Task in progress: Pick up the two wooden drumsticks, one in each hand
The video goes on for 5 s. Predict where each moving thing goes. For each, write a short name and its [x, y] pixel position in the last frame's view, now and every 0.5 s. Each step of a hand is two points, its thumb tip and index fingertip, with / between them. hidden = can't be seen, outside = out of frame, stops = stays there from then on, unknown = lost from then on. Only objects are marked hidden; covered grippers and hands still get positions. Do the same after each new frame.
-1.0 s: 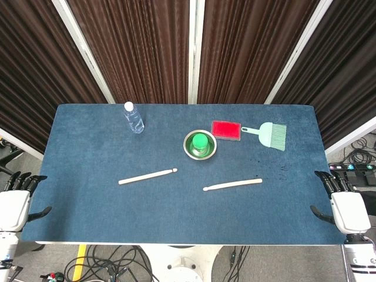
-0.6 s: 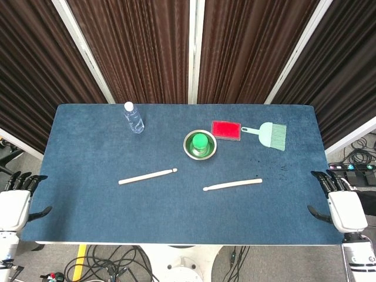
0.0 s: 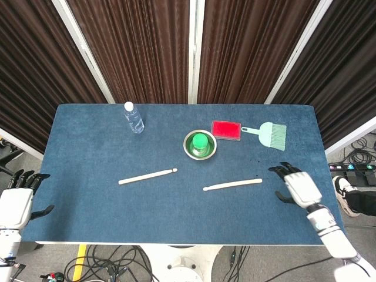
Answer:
wooden drumstick: [233, 184] [233, 184] [233, 184] [233, 184] [233, 183] [239, 175] [253, 157] [259, 156] [260, 158] stops
left robot hand: [53, 206]/[50, 175] [52, 206]/[48, 176] [52, 206]/[48, 176] [51, 207]/[47, 177] [51, 207]/[47, 176] [68, 201]/[66, 173] [107, 189]/[109, 167] [122, 185]/[127, 171] [127, 186]/[129, 174] stops
right robot hand: [276, 192]/[269, 169] [252, 189]/[248, 179] [250, 186]/[247, 179] [249, 185]/[246, 178] [249, 184]/[246, 177] [255, 178]/[253, 171] [272, 162]/[270, 154] [278, 163]/[277, 155] [278, 164]/[278, 157] stops

